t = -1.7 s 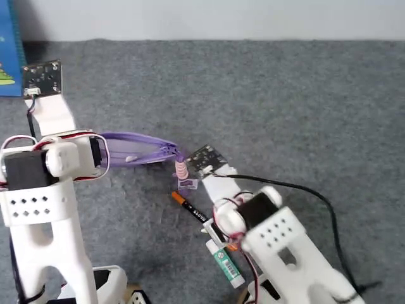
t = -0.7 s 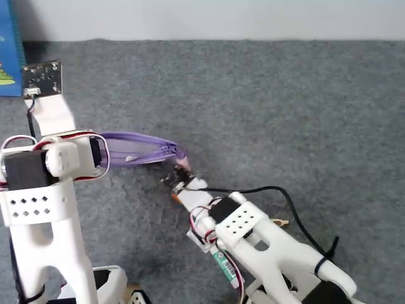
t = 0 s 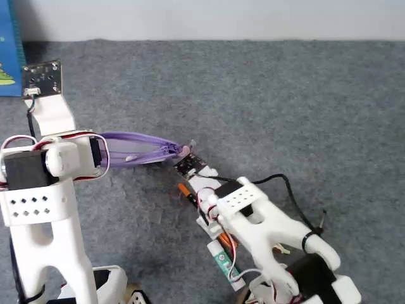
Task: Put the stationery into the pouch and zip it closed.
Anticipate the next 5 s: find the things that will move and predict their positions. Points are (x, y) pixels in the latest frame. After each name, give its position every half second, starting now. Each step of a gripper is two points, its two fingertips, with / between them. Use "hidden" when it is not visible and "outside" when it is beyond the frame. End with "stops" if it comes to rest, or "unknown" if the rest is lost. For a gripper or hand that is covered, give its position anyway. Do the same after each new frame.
black and orange marker: (207, 217) (217, 175) (228, 134) (226, 116) (187, 112) (138, 113) (132, 132) (136, 150) (138, 155) stops
pale yellow pen: (256, 231) hidden hidden (237, 183) (237, 183) (237, 183) (237, 183) (237, 183) hidden (237, 184) (238, 188)
right gripper: (208, 222)/(214, 217) (219, 190)/(227, 186) (230, 158)/(240, 156) (222, 137)/(234, 134) (181, 130)/(194, 126) (131, 128)/(145, 120) (124, 140)/(143, 122) (149, 140)/(174, 120) (198, 141)/(226, 129) (222, 164)/(246, 157) (227, 166)/(239, 163)

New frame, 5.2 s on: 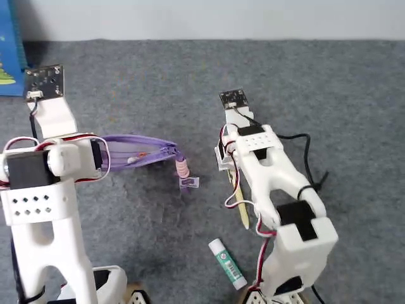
pale yellow pen: (238, 189) (238, 172) (185, 146) (154, 122) (142, 115) (142, 138) (141, 157) stops
right gripper: (228, 167)/(237, 165) (226, 149)/(236, 146) (166, 111)/(180, 103) (145, 100)/(164, 89) (134, 97)/(153, 87) (135, 122)/(149, 109) (165, 130)/(193, 112) (212, 181)/(244, 168) (217, 236)/(242, 221) (216, 260)/(236, 247) (218, 257)/(231, 248)

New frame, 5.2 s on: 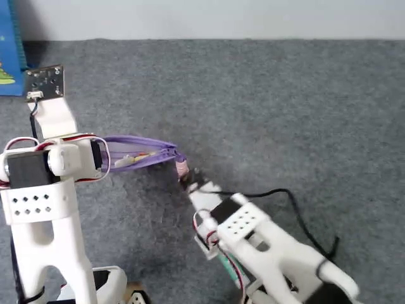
purple mesh zipper pouch: (126, 153) (126, 153) (126, 154) (127, 155) (128, 157) (128, 155) (128, 155) (129, 155) (162, 151) (198, 158) (221, 164)
black and orange marker: (138, 156) (138, 156) (138, 156) hidden hidden (139, 156) (139, 156) (140, 156) (166, 155) hidden hidden
pale yellow pen: (141, 157) (141, 157) (141, 157) (143, 158) (145, 159) (144, 158) (144, 157) (144, 157) (167, 157) hidden hidden
green and white glue stick: (230, 264) (195, 196) (147, 146) (124, 138) (118, 161) (117, 160) (117, 160) (118, 160) (148, 150) hidden hidden
cream and white pen: (126, 161) (126, 161) (126, 161) (126, 161) hidden (130, 161) (130, 161) (130, 161) (158, 156) hidden hidden
left gripper: (75, 152)/(81, 151) (75, 152)/(82, 151) (75, 152)/(82, 151) (76, 153)/(82, 152) (78, 154)/(84, 153) (78, 154)/(84, 153) (78, 154)/(84, 153) (78, 154)/(84, 153) (118, 130)/(125, 131) (179, 115)/(213, 131) (175, 114)/(217, 139)
right gripper: (218, 255)/(229, 248) (176, 188)/(192, 176) (130, 143)/(148, 127) (118, 129)/(141, 110) (140, 142)/(174, 117) (174, 162)/(207, 140) (174, 162)/(197, 149) (176, 163)/(190, 158) (190, 195)/(206, 187) (195, 207)/(211, 197) (203, 201)/(221, 193)

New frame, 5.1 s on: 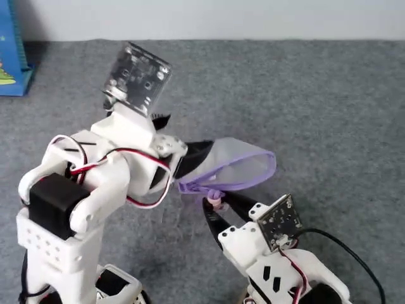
purple mesh zipper pouch: (225, 165) (231, 158) (230, 159) (230, 159) (230, 157) (226, 151) (218, 155) (215, 159) (214, 163) (214, 168) (204, 149)
green and white glue stick: hidden (225, 149) (224, 149) (225, 149) (225, 149) (221, 148) hidden hidden hidden (215, 162) (207, 155)
left gripper: (170, 115)/(214, 141) (147, 155)/(188, 200) (182, 175)/(213, 222) (197, 158)/(224, 198) (203, 155)/(223, 185) (210, 164)/(217, 174) (198, 169)/(205, 180) (196, 174)/(203, 184) (196, 177)/(203, 187) (190, 175)/(205, 192) (145, 140)/(185, 155)
right gripper: (204, 199)/(223, 192) (221, 187)/(239, 181) (222, 186)/(240, 180) (223, 187)/(240, 181) (223, 189)/(241, 181) (232, 182)/(250, 172) (267, 147)/(284, 137) (285, 134)/(303, 124) (300, 130)/(320, 118) (308, 144)/(343, 130) (305, 165)/(368, 157)

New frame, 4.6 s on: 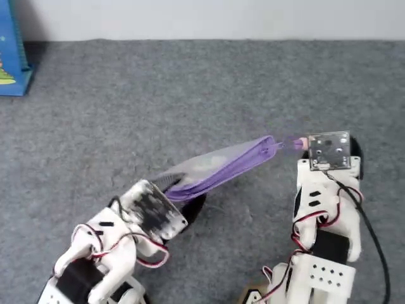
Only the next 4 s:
purple mesh zipper pouch: (214, 169) (201, 144) (172, 145) (171, 217) stops
black and orange marker: hidden hidden (174, 156) (171, 205) stops
pale yellow pen: hidden hidden (178, 154) (179, 206) stops
green and white glue stick: (214, 162) (206, 153) (193, 153) (201, 194) stops
cream and white pen: hidden hidden (182, 153) (186, 210) stops
left gripper: (186, 174)/(206, 193) (134, 131)/(179, 146) (77, 122)/(128, 121) (66, 132)/(103, 130) (87, 152)/(107, 152) (105, 169)/(112, 170) (108, 176)/(116, 177) (110, 187)/(118, 189) (110, 187)/(118, 189)
right gripper: (308, 149)/(351, 136) (304, 168)/(372, 162) (311, 166)/(377, 165) (311, 166)/(351, 165) (289, 177)/(312, 176) (271, 186)/(280, 184) (269, 188)/(278, 187) (267, 198)/(276, 198) (267, 198)/(276, 198)

